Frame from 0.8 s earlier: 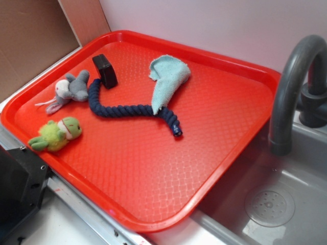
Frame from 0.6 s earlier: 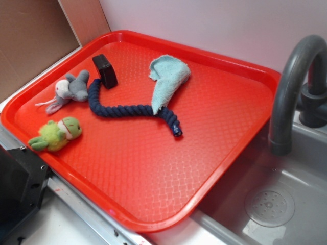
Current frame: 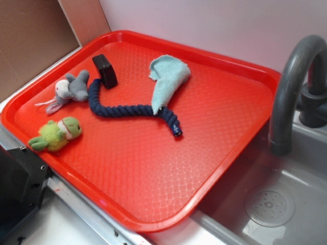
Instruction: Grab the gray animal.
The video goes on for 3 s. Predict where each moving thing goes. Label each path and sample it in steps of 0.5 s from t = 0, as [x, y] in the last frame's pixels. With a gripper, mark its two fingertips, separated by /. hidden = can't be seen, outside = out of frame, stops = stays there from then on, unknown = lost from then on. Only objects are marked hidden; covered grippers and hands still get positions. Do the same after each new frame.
robot's right gripper: outside outside/[4, 46] [36, 38]/[36, 60] [62, 62]/[63, 85] [71, 84]/[70, 106] [80, 90]/[78, 111] [68, 91]/[70, 105]

